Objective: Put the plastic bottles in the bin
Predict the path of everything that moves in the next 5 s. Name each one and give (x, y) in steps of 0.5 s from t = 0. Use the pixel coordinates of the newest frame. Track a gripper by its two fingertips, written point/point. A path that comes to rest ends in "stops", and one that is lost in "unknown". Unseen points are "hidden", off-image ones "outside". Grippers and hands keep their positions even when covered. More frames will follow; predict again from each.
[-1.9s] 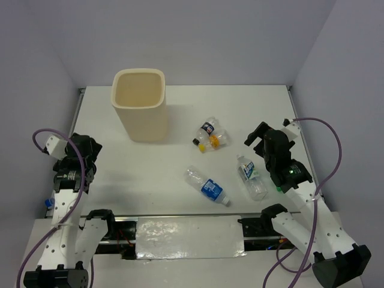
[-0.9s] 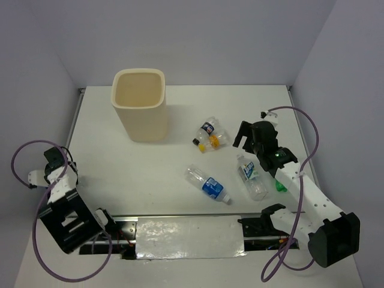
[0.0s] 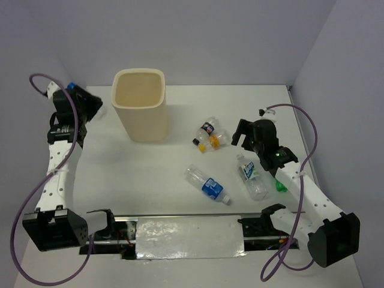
clear bottle with blue cap: (88, 101) (118, 66) (145, 108) hidden hidden hidden hidden hidden hidden hidden hidden
blue-label bottle with white cap: (207, 185) (207, 185) (207, 185) (207, 185) (207, 185) (207, 188) (196, 163) (164, 98) (144, 78) (140, 107) (140, 112)
robot's left gripper: (88, 109)/(98, 98) (117, 73)/(129, 68) (125, 77)/(144, 71) (137, 89)/(157, 86) (146, 132)/(166, 133) (133, 144)/(153, 142) (113, 152)/(132, 143) (110, 156)/(128, 145) stops
robot's right gripper: (234, 136)/(254, 141) (233, 139)/(252, 143) (233, 141)/(253, 145) (234, 141)/(254, 145) (215, 160)/(234, 156) (198, 192)/(214, 180) (191, 172)/(203, 165) (151, 71)/(166, 64) (129, 73)/(144, 66) (126, 78)/(145, 67) (170, 71)/(191, 66)

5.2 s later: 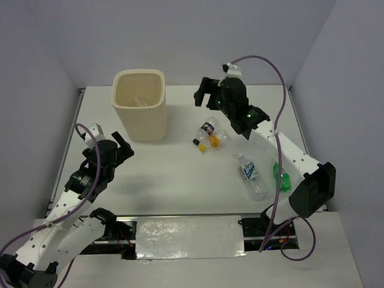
small bottle with yellow cap: (215, 141) (215, 141) (217, 142) (217, 129) (173, 81) hidden hidden hidden hidden hidden hidden
small bottle with black cap: (206, 130) (206, 130) (206, 130) (206, 130) (206, 130) (206, 130) (206, 130) (206, 130) (206, 130) (206, 130) (201, 117)
robot's left gripper: (109, 155)/(128, 144) (116, 151)/(135, 142) (116, 151)/(135, 142) (116, 150)/(135, 141) (115, 150)/(134, 141) (114, 150)/(133, 141) (114, 150)/(133, 141) (116, 152)/(135, 143) stops
robot's right gripper: (196, 94)/(216, 97) (215, 132)/(231, 143) (216, 133)/(226, 145) (223, 123)/(233, 131) (160, 58)/(176, 57) (135, 69)/(155, 65) (140, 64)/(163, 59) (189, 85)/(211, 87) (205, 116)/(224, 123) (201, 125)/(218, 132) (203, 122)/(214, 126)

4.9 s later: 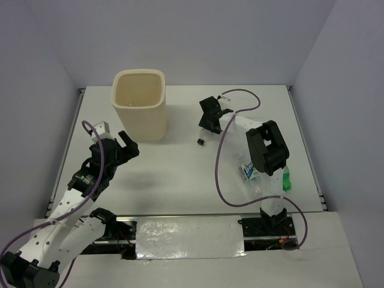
small bottle with black cap: (208, 129) (182, 80) (152, 89) (151, 108) stops
clear bottle with blue-green label: (251, 178) (251, 178) (251, 178) (251, 178) (251, 178) (251, 178) (246, 169) (196, 90) (145, 48) (137, 68) (138, 87)
robot's left gripper: (117, 152)/(136, 143) (117, 152)/(136, 143) (117, 151)/(136, 143) (117, 151)/(136, 143) (121, 147)/(139, 140) (122, 143)/(141, 137) (120, 142)/(139, 137) (118, 145)/(136, 138) (111, 151)/(129, 142) (108, 152)/(126, 142) (107, 153)/(126, 143)
robot's right gripper: (204, 125)/(214, 129) (180, 79)/(193, 79) (135, 60)/(156, 53) (133, 65)/(154, 55) (199, 101)/(221, 97) (240, 166)/(261, 166) (240, 170)/(254, 170) (187, 89)/(204, 87) (133, 51)/(150, 48) (126, 69)/(141, 66) (125, 76)/(143, 72)

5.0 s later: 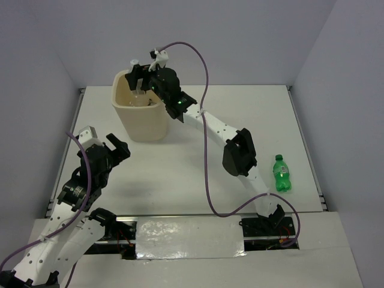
clear bottle with blue-green label: (138, 86) (141, 102) stops
green plastic bottle: (281, 174) (281, 174) (281, 174) (281, 174) (280, 174) (274, 168) (244, 140) (195, 108) (144, 78) (155, 96) (155, 96)
robot's left gripper: (107, 153)/(126, 143) (107, 153)/(125, 143) (108, 152)/(127, 142) (120, 147)/(138, 139) (120, 147)/(139, 139) (119, 146)/(138, 139) (118, 147)/(136, 139) (114, 148)/(133, 140) (113, 150)/(131, 141) (111, 151)/(130, 142) (100, 146)/(119, 134)
robot's right gripper: (125, 76)/(143, 72) (126, 75)/(145, 70) (210, 76)/(233, 78) (268, 153)/(288, 162) (273, 166)/(291, 175) (268, 163)/(282, 170) (246, 141)/(261, 145) (156, 67)/(170, 62) (130, 74)/(145, 68) (132, 75)/(150, 67) (182, 68)/(204, 63)

